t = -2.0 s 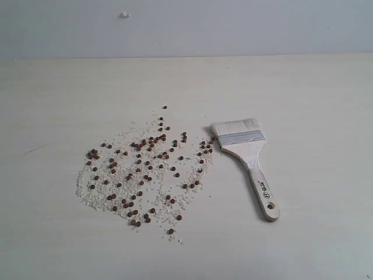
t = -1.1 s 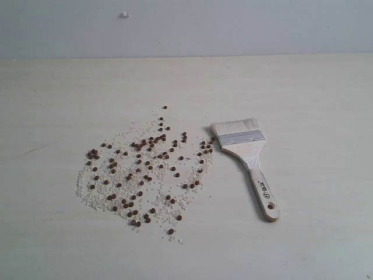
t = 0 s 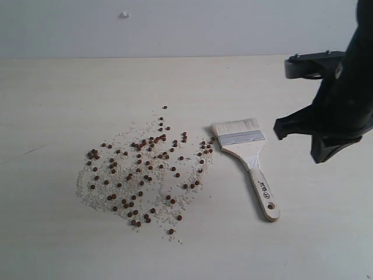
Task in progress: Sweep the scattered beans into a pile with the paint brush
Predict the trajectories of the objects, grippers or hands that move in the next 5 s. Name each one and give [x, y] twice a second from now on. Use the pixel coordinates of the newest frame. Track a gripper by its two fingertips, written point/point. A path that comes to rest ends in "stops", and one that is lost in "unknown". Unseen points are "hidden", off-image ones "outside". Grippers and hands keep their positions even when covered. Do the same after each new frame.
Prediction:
white paint brush: [248, 159] [248, 159] [248, 159] [247, 159] [246, 160] [246, 154] [249, 140] [246, 122] [240, 111] [240, 110] [236, 107]
robot's left gripper: outside outside outside outside outside outside outside outside outside outside/[17, 54] [153, 69]/[171, 109]
robot's right gripper: [321, 155]/[322, 155] [252, 182]/[281, 174] [249, 202]/[285, 193] [248, 203]/[280, 195] [256, 202]/[274, 199] [254, 189]/[272, 186] [264, 170]/[282, 166] [259, 135]/[276, 129] [253, 114]/[269, 107] [253, 114]/[269, 107] [246, 105]/[263, 98]

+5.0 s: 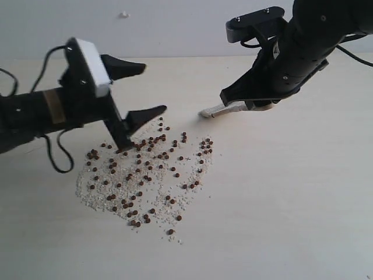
white paint brush: [236, 107] [234, 107] [231, 103] [228, 99] [223, 95] [208, 91] [193, 87] [188, 83] [196, 79] [198, 82] [204, 85]
robot's left gripper: [153, 69]/[171, 109] [224, 88]/[242, 124] [233, 88]/[248, 114] [241, 98]/[244, 105] [240, 81]/[243, 88] [218, 71]/[219, 78] [195, 76]/[195, 82] [196, 73]/[196, 78] [205, 70]/[206, 76] [210, 75]/[211, 80] [211, 72]/[211, 77]
robot's right gripper: [246, 105]/[263, 98] [242, 102]/[259, 97] [241, 103]/[258, 98] [227, 79]/[272, 68] [263, 20]/outside [264, 18]/outside [199, 64]/[217, 40] [183, 48]/[194, 28] [181, 41]/[191, 24] [179, 43]/[188, 30] [182, 36]/[185, 32]

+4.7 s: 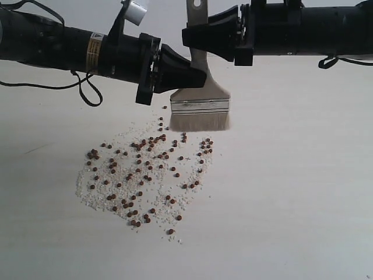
white paint brush: [199, 83] [207, 86] [242, 72] [284, 52] [274, 51] [269, 57] [281, 52] [304, 50] [280, 73] [240, 105] [196, 119]
robot's left gripper: [210, 74]/[211, 80] [211, 64]/[213, 75] [145, 31]/[145, 32] [65, 28]/[65, 28] outside outside outside outside outside stops
robot's right gripper: [181, 38]/[186, 32] [185, 36]/[187, 33] [234, 12]/[239, 10] [258, 1]/outside [240, 0]/outside [238, 2]/outside outside outside [269, 8]/[278, 3] [220, 83]/[227, 79] [179, 87]/[185, 83]

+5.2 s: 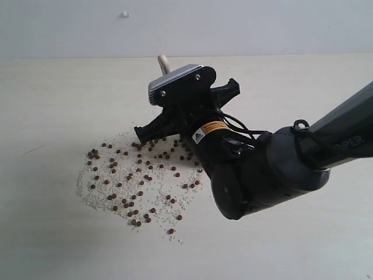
white paint brush: [184, 116] [174, 97] [160, 75] [146, 91] [142, 119] [138, 104] [120, 101] [110, 131] [109, 119] [97, 103] [89, 111]
brown beans and white grains: [142, 175] [139, 177] [139, 177] [139, 177] [140, 181] [140, 183] [140, 183] [141, 186] [142, 188] stops
robot's right gripper: [164, 85]/[170, 82] [152, 62]/[159, 59] [137, 39]/[142, 33] [124, 79]/[126, 73] [107, 110]/[109, 105] [103, 75]/[105, 69] [101, 81]/[103, 75] [82, 114]/[83, 109] [84, 112]/[83, 107] [74, 88]/[75, 82] [54, 127]/[54, 122]

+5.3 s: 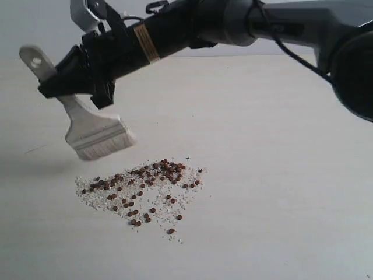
white paint brush: [85, 117] [64, 54] [81, 80] [54, 120] [51, 144] [65, 151] [86, 150] [103, 144] [100, 119] [75, 87] [106, 106]
brown beans and white grains: [143, 190] [143, 190] [143, 190] [143, 190] [143, 190] [144, 190] [149, 190] [154, 190] stops
robot's right gripper: [42, 92]/[43, 87] outside [95, 23]/[104, 25] [47, 86]/[57, 86] [35, 99]/[44, 99] [64, 110]/[72, 110] [78, 110]/[85, 109] [94, 103]/[101, 102] [99, 90]/[106, 89] [37, 14]/[46, 11] [55, 27]/[64, 23]

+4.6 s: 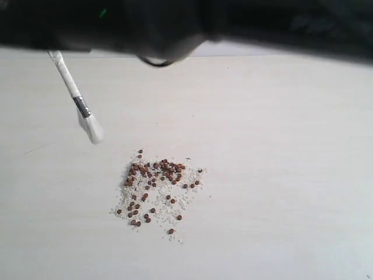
white paint brush: [70, 85] [115, 111] [104, 187] [116, 211] [132, 165] [144, 174] [156, 196] [168, 219] [197, 159] [225, 100] [235, 101]
brown beans and white grains: [156, 190] [156, 190] [156, 190] [156, 190] [157, 185] [157, 183] [157, 181] [156, 180] stops
robot's right gripper: [25, 6]/[35, 3] [63, 48]/[72, 43] [54, 149]/[59, 139] [84, 173]/[87, 167] [111, 124]/[115, 120] [107, 108]/[110, 104] [120, 183]/[120, 177] [131, 181]/[131, 176] [131, 127]/[132, 123] [134, 38]/[137, 35] [217, 74]/[224, 72]

